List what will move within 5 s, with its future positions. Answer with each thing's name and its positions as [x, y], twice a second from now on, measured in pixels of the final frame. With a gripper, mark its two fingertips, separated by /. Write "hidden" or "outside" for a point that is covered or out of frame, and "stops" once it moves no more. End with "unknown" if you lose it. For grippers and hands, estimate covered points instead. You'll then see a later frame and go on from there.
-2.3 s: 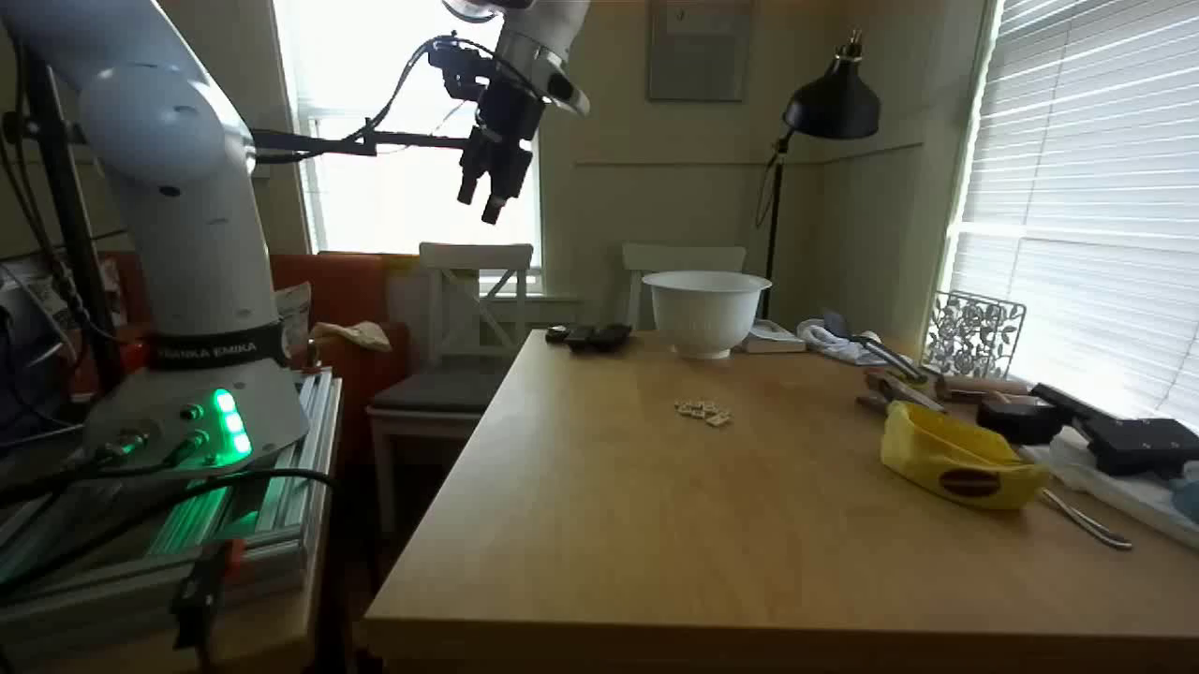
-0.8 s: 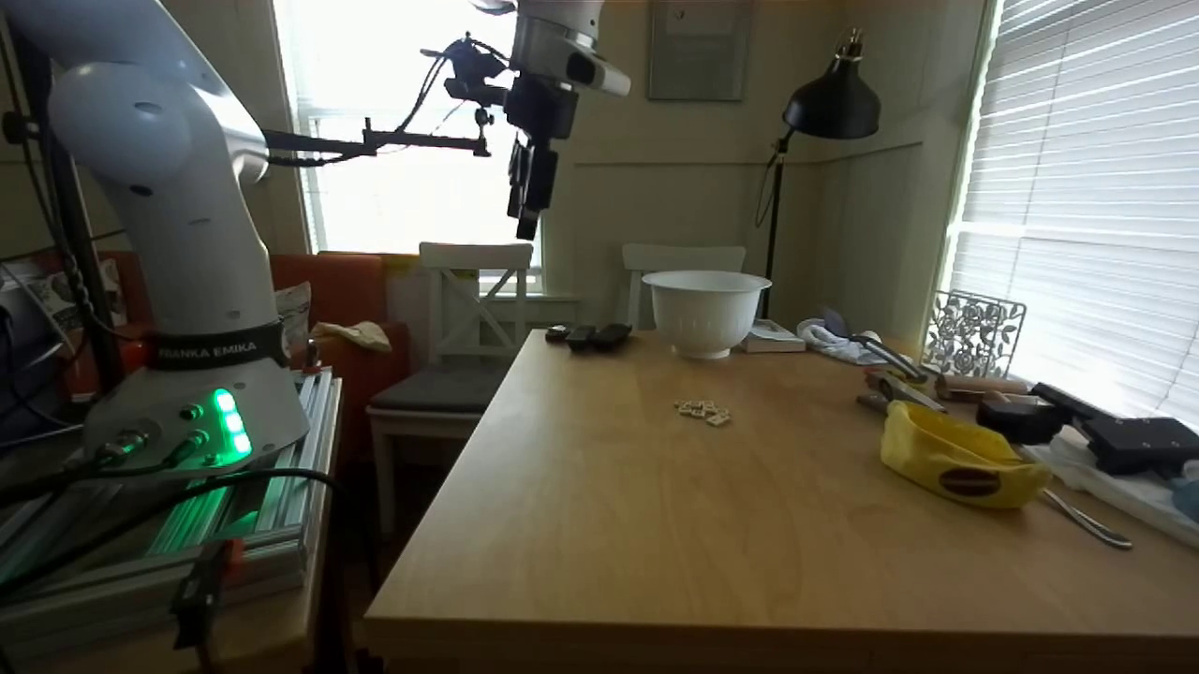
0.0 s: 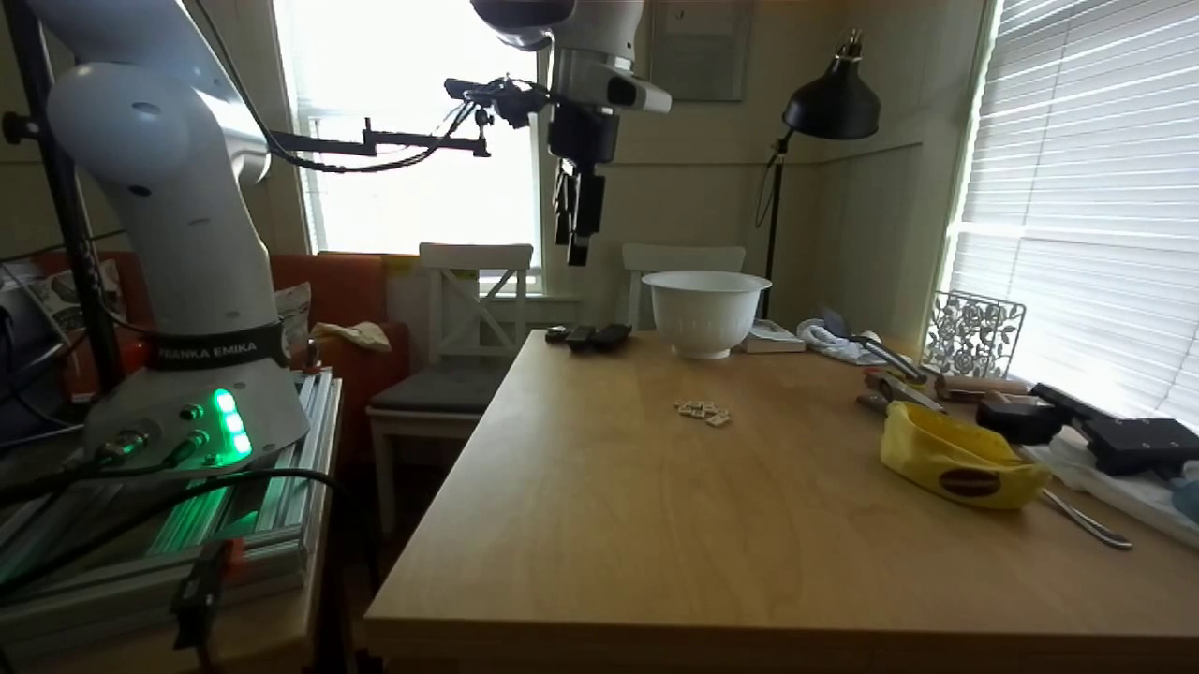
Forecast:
gripper: [579, 266]/[567, 247] [585, 268]/[572, 250] [641, 277]/[618, 263] [673, 309]/[639, 294] [684, 319]/[648, 304] [679, 334]/[641, 321] [682, 367]/[652, 358] [684, 382]/[675, 379] [684, 391]/[684, 391] stops

